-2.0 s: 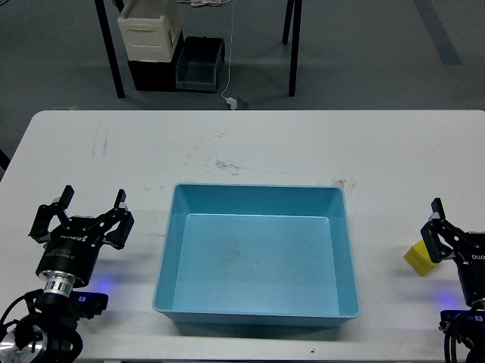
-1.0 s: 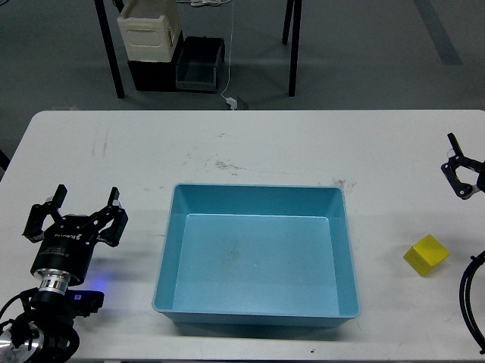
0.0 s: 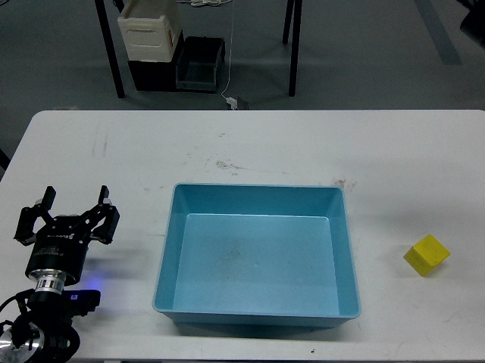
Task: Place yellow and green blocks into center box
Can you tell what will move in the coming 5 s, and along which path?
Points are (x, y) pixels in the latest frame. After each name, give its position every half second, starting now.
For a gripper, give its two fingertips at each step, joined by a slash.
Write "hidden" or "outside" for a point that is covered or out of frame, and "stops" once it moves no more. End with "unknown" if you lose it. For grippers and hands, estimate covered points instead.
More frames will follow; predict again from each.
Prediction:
yellow block: (427, 255) (427, 255) (427, 255) (427, 255) (427, 255) (427, 255) (425, 255) (424, 255) (393, 226) (334, 208) (293, 217)
right gripper: (450, 0)/(471, 0) (392, 118)/(423, 91) (462, 249)/(483, 213) (445, 265)/(468, 227) (428, 265)/(450, 231) (418, 278)/(438, 245) (409, 269)/(430, 239) (409, 264)/(432, 240) (380, 237)/(400, 212) (325, 223)/(340, 192) (286, 235)/(297, 201)

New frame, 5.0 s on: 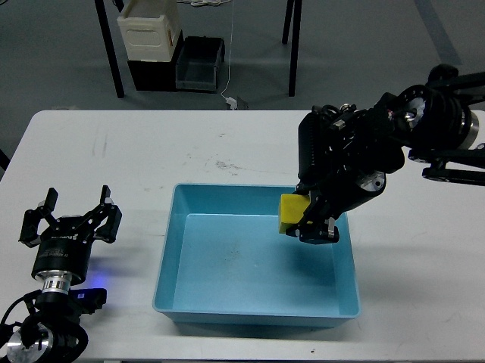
yellow block: (294, 214) (285, 250) (280, 269) stops
left gripper: (53, 190)/(106, 187) (52, 189)/(106, 186) (52, 187)/(105, 184) (38, 171)/(93, 171) (7, 124)/(66, 136) outside outside outside (69, 92)/(96, 101) (70, 181)/(98, 212) (47, 215)/(74, 247)
right gripper: (287, 231)/(298, 197) (278, 265)/(287, 233) (268, 283)/(274, 242) (276, 196)/(294, 157) (252, 145)/(276, 108) (264, 44)/(279, 53) (375, 54)/(399, 24) (460, 111)/(471, 97) (476, 155)/(483, 153) (475, 164)/(483, 163) (472, 170)/(483, 169)

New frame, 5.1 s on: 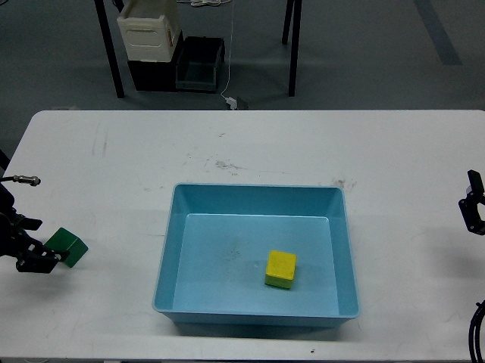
green block: (65, 247) (65, 247) (65, 247) (78, 212) (113, 203) (168, 221) (220, 239) stops
left gripper: (42, 224)/(68, 256) (51, 231)/(73, 261) (61, 232)/(83, 258) (70, 199)/(87, 221) (106, 189)/(121, 213) (163, 204)/(175, 233) (217, 219)/(226, 253) (222, 217)/(232, 252) (220, 172)/(234, 211) (185, 6)/(209, 55) (75, 57)/(130, 91)
right gripper: (471, 172)/(483, 171) (472, 174)/(483, 173) (472, 176)/(483, 175) (472, 178)/(483, 177) (473, 178)/(483, 178) (474, 178)/(483, 177) (476, 178)/(483, 177) (474, 178)/(483, 177) (470, 162)/(483, 161) (457, 95)/(483, 93) (446, 100)/(483, 100)

